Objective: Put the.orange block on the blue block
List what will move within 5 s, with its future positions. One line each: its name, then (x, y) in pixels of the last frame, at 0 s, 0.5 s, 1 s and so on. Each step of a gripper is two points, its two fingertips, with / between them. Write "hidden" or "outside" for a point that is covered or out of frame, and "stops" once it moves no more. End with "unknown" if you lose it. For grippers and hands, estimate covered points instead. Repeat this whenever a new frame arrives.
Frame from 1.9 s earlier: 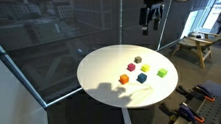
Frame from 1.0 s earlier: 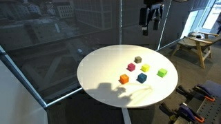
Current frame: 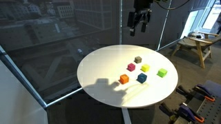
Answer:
gripper: (143, 32)/(133, 36) (139, 39)/(130, 42) (138, 46)/(129, 50) (136, 50)/(128, 54) (136, 51)/(128, 55) (136, 51)/(128, 56) (135, 55)/(127, 59) (135, 61)/(127, 65) (135, 65)/(127, 70) (134, 70)/(127, 75) (133, 72)/(126, 77)

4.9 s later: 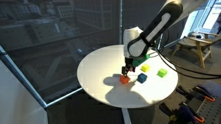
orange block: (124, 79) (124, 79) (124, 79) (124, 79) (125, 79) (126, 79) (125, 76) (124, 72) (126, 70) (129, 70) (133, 70)
gripper: (134, 71)/(126, 77) (130, 72)/(123, 77) (129, 73)/(122, 78) (128, 74)/(121, 79) (127, 77)/(123, 80) (128, 77)/(125, 80) (127, 74)/(123, 77) (126, 71)/(122, 74) (127, 69)/(124, 71) (131, 68)/(127, 71) (136, 68)/(132, 70)

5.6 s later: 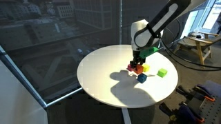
orange block: (138, 69) (142, 70) (143, 71) (144, 72) stops
gripper: (140, 68)/(136, 70) (143, 69)/(139, 71) (145, 70)/(141, 72) (146, 72)/(142, 74) (146, 72)/(142, 74) (147, 73)/(143, 75) (147, 72)/(143, 75) (147, 72)/(143, 74) (147, 72)/(143, 74) (146, 72)/(142, 74) (146, 71)/(141, 74)

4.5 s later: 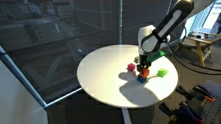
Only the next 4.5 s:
gripper: (146, 72)/(142, 74) (147, 71)/(141, 74) (148, 69)/(141, 74) (150, 67)/(142, 72) (148, 63)/(140, 67) (148, 59)/(140, 64) (150, 57)/(142, 62) (151, 55)/(143, 59) (151, 51)/(143, 55) (152, 51)/(143, 55)

